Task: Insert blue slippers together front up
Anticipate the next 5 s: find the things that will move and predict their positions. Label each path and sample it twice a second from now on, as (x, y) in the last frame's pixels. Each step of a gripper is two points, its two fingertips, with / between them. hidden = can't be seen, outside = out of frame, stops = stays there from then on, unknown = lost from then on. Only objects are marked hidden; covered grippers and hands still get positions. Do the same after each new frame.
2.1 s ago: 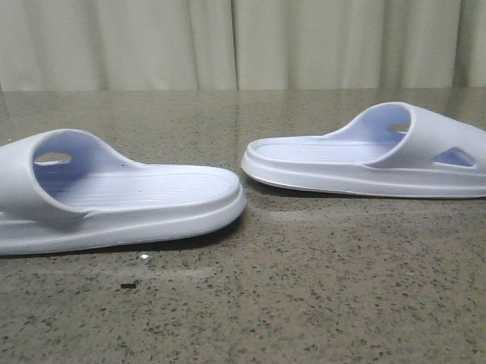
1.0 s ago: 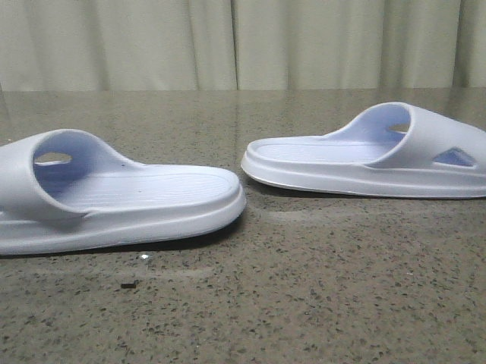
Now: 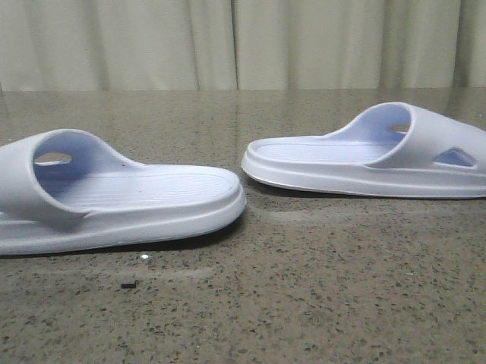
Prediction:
pale blue slipper: (99, 197) (100, 197) (102, 187) (104, 177) (111, 66) (118, 35) (118, 38) (118, 38) (117, 39) stops
right gripper: outside outside outside outside outside outside outside (483, 108)/(484, 174) (481, 112)/(484, 176) (479, 116)/(484, 178) (478, 117)/(484, 178)

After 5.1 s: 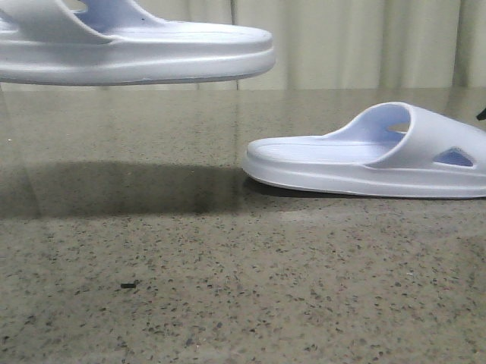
pale blue slipper: (115, 39) (115, 39) (115, 40) (114, 40) (114, 40) (116, 37) (120, 24) (121, 14) (120, 31) (117, 31) (118, 44)
pale blue slipper: (380, 157) (380, 157) (376, 151) (374, 145) (372, 113) (357, 0) hidden hidden (242, 0) (238, 1) (233, 5)

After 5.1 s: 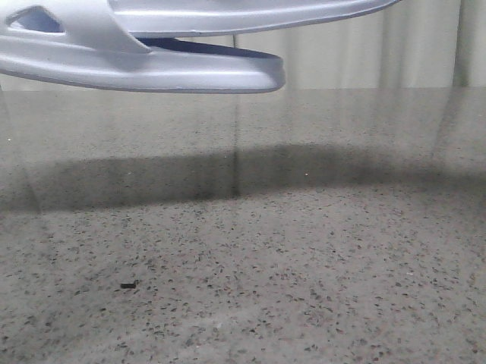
pale blue slipper: (118, 47) (118, 59) (117, 69) (117, 74) (115, 76) (111, 75) (106, 68) (109, 66) (123, 51) (160, 11) (173, 29)
pale blue slipper: (232, 6) (235, 24) (231, 48) (231, 59) (225, 60) (213, 56) (199, 41) (204, 37) (217, 24) hidden (304, 0)
right gripper: outside (380, 8)/(390, 33) (371, 44)/(381, 67) (368, 63)/(377, 85) (357, 65)/(367, 88) (338, 55)/(349, 78) (317, 25)/(329, 47) (313, 13)/(331, 52) (343, 2)/(361, 51) outside outside

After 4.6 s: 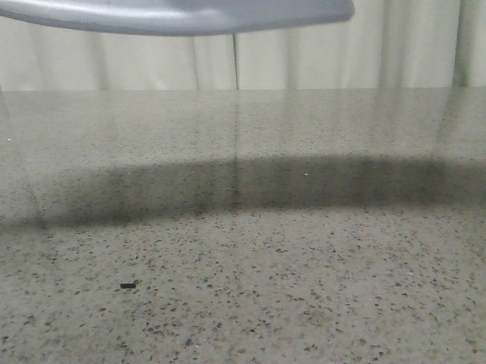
pale blue slipper: (169, 2) (175, 36) (182, 111) (193, 152) (200, 150) (199, 156) (197, 168) stops
pale blue slipper: hidden (304, 0) (311, 77) (319, 122) (323, 121) (321, 125) (317, 131) (313, 128) stops
left gripper: outside outside outside (71, 110)/(62, 139) (84, 107)/(74, 135) (89, 102)/(70, 149) (97, 84)/(61, 166) (67, 63)/(18, 114) outside outside outside

